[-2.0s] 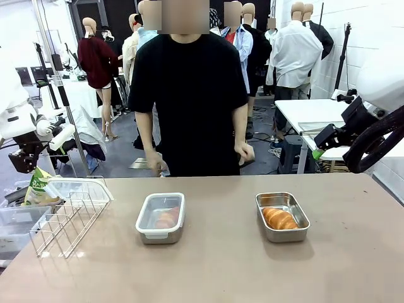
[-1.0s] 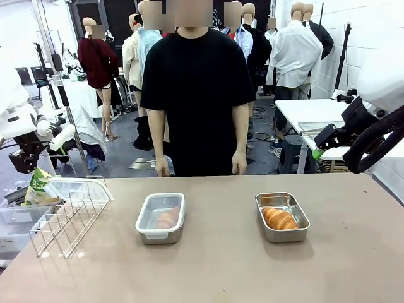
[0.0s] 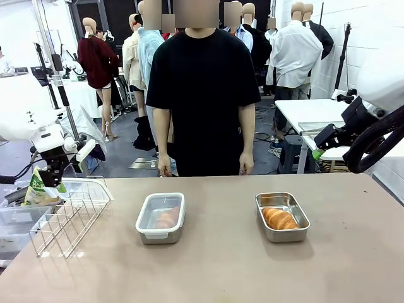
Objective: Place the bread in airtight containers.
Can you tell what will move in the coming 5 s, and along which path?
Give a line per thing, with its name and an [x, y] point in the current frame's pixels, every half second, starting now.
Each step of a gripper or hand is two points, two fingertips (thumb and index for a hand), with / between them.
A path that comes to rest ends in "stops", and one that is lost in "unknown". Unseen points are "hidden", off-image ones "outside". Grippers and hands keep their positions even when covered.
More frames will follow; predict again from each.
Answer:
clear plastic lid with white rim: [80, 191] [80, 191] [79, 190] [78, 188] [77, 185] [71, 174] [90, 157] [125, 136] [160, 114] [172, 111] [177, 114]
robot's left gripper: [63, 192]/[79, 174] [67, 195]/[82, 177] [73, 192]/[81, 182] [76, 188]/[78, 186] [76, 187]/[77, 186] [75, 183]/[76, 181] [68, 154]/[69, 153] [109, 125]/[110, 123] [149, 107]/[150, 105] [166, 109]/[168, 107] [166, 111]/[167, 109]

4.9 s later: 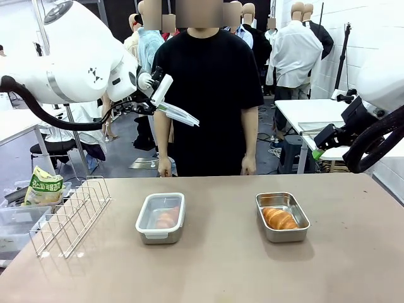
hand on the left: [170, 175]/[166, 178] [170, 175]/[166, 178] [170, 175]/[166, 178] [166, 150]/[164, 155] [161, 126]/[161, 133] [158, 106]/[159, 115] [157, 106]/[158, 115] [158, 106]/[159, 115] [159, 106]/[162, 115] stops
hand on the right: [243, 172]/[248, 175] [243, 172]/[248, 175] [243, 172]/[248, 175] [224, 151]/[228, 157] [206, 129]/[208, 139] [191, 112]/[193, 124] [190, 112]/[193, 124] [190, 112]/[193, 124] [192, 112]/[194, 124] stops
robot's left gripper: [165, 109]/[166, 108] [166, 111]/[167, 109] [166, 110]/[167, 108] [166, 110]/[167, 108] [166, 110]/[167, 108] [166, 110]/[167, 108] [166, 110]/[167, 108] [166, 110]/[167, 108] [166, 111]/[170, 106] [162, 116]/[173, 98] [159, 118]/[174, 93]

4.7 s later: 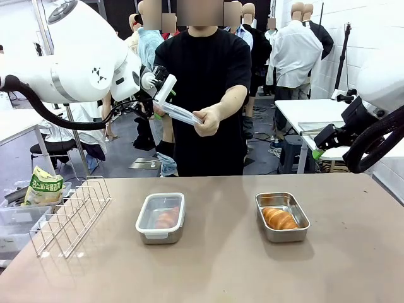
clear plastic lid with white rim: [179, 114] [179, 114] [179, 114] [185, 116] [211, 126] [266, 168] [282, 209] stops
hand on the left: [160, 105]/[163, 114] [160, 105]/[163, 114] [160, 105]/[163, 115] [166, 108]/[169, 117] [196, 121]/[198, 130] [248, 164]/[242, 176] [260, 205]/[252, 215] [263, 205]/[257, 213] [264, 199]/[262, 212] [275, 176]/[275, 188] [256, 175]/[258, 187]
hand on the right: [194, 112]/[195, 124] [194, 113]/[195, 124] [193, 113]/[195, 124] [198, 115]/[200, 126] [224, 122]/[228, 134] [285, 160]/[295, 169] [297, 205]/[314, 215] [295, 203]/[307, 209] [294, 207]/[303, 216] [279, 220]/[291, 238] [269, 216]/[283, 229]

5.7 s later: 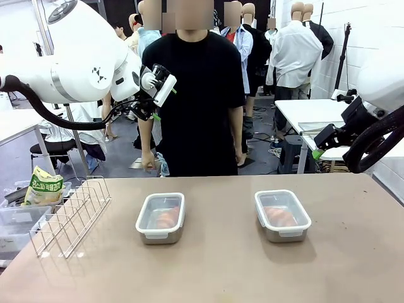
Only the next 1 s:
hand on the left: [155, 167]/[149, 171] [158, 174]/[153, 177] [166, 173]/[161, 177]
hand on the right: [238, 162]/[241, 165] [237, 170]/[242, 172] [241, 169]/[246, 172]

